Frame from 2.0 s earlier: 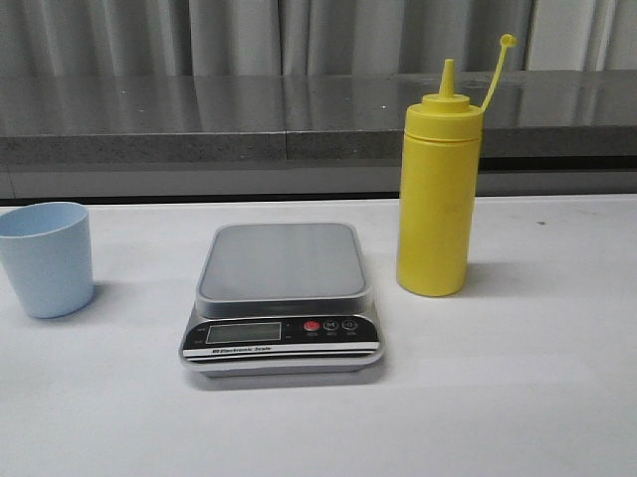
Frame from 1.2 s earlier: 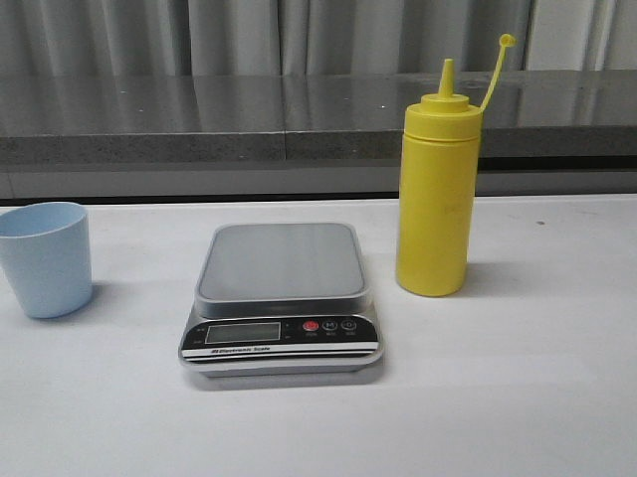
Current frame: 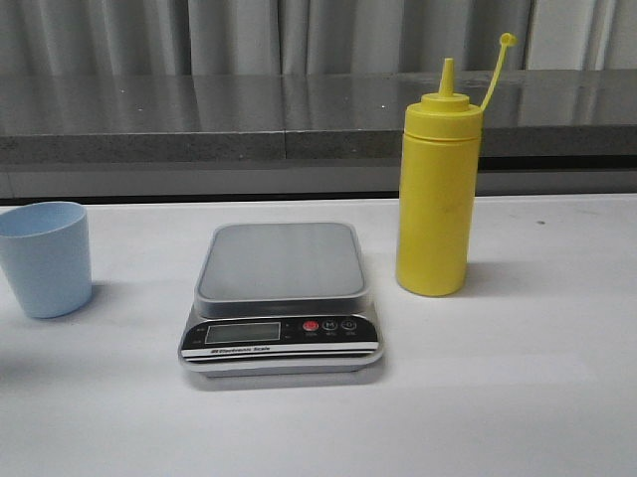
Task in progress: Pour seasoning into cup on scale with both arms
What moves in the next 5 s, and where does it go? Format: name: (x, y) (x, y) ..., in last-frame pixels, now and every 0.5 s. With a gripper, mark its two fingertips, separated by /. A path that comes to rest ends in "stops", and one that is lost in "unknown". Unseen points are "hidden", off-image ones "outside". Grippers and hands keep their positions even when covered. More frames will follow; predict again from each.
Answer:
light blue plastic cup: (47, 259) (47, 259) (47, 259) (44, 261) (45, 247) (147, 137) (249, 154) (273, 210) stops
robot's left gripper: outside outside outside outside/(3, 256) outside (76, 115)/(79, 115) (220, 116)/(223, 116) (244, 173)/(247, 173) (245, 173)/(248, 173) (237, 173)/(255, 175) (211, 158)/(271, 162)

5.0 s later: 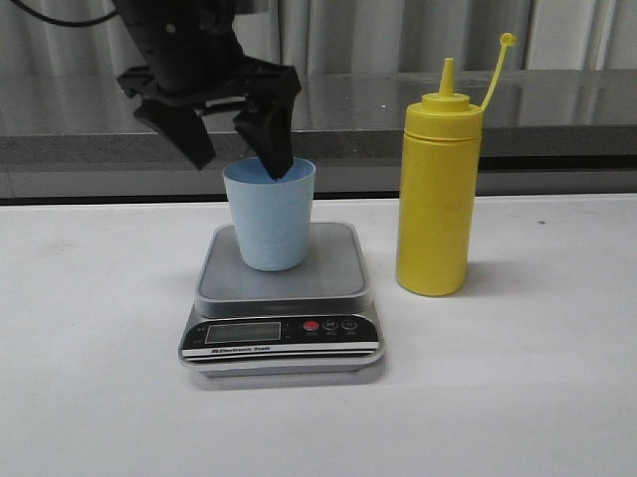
robot's left gripper: (211, 158)/(271, 162) outside outside outside stops

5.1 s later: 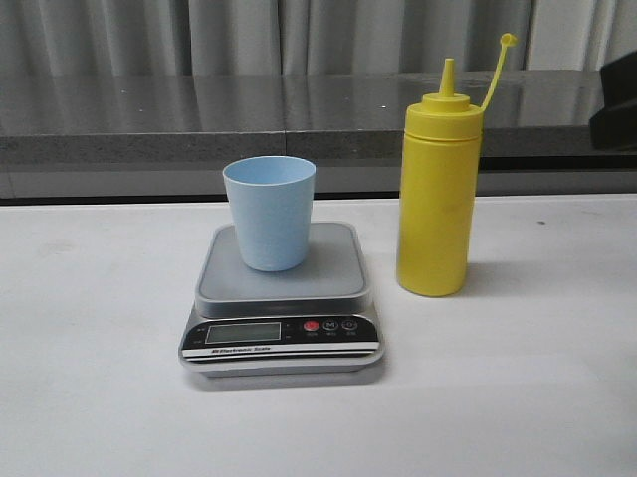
yellow squeeze bottle: (438, 190) (438, 190) (438, 190) (438, 190) (438, 190) (441, 189) (433, 167) (424, 146) (417, 135) (410, 128) (410, 114)
robot's right gripper: outside (545, 167)/(620, 152) (480, 203)/(545, 187) (437, 203)/(495, 188) (418, 199)/(473, 185) (422, 199)/(467, 187) (424, 200)/(464, 174) (427, 177)/(448, 128) (419, 154)/(420, 96) (414, 153)/(396, 96) (417, 146)/(397, 89)

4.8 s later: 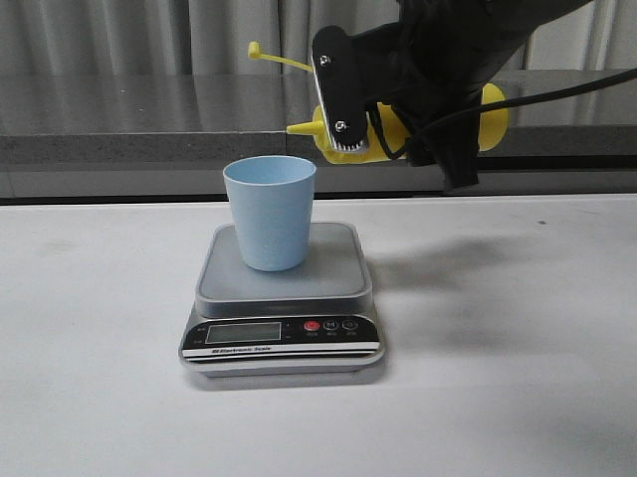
yellow squeeze bottle: (406, 124) (415, 99) (424, 74) (435, 84) (441, 132) (445, 167) (445, 184) (445, 194) stops
robot's right gripper: (418, 146)/(398, 89) (410, 148)/(395, 90) (418, 119)/(442, 68) (411, 71)/(460, 55) (435, 144)/(485, 127) (421, 197)/(469, 180) (420, 206)/(467, 189) (419, 220)/(476, 198) (450, 210)/(514, 191) (566, 89)/outside outside

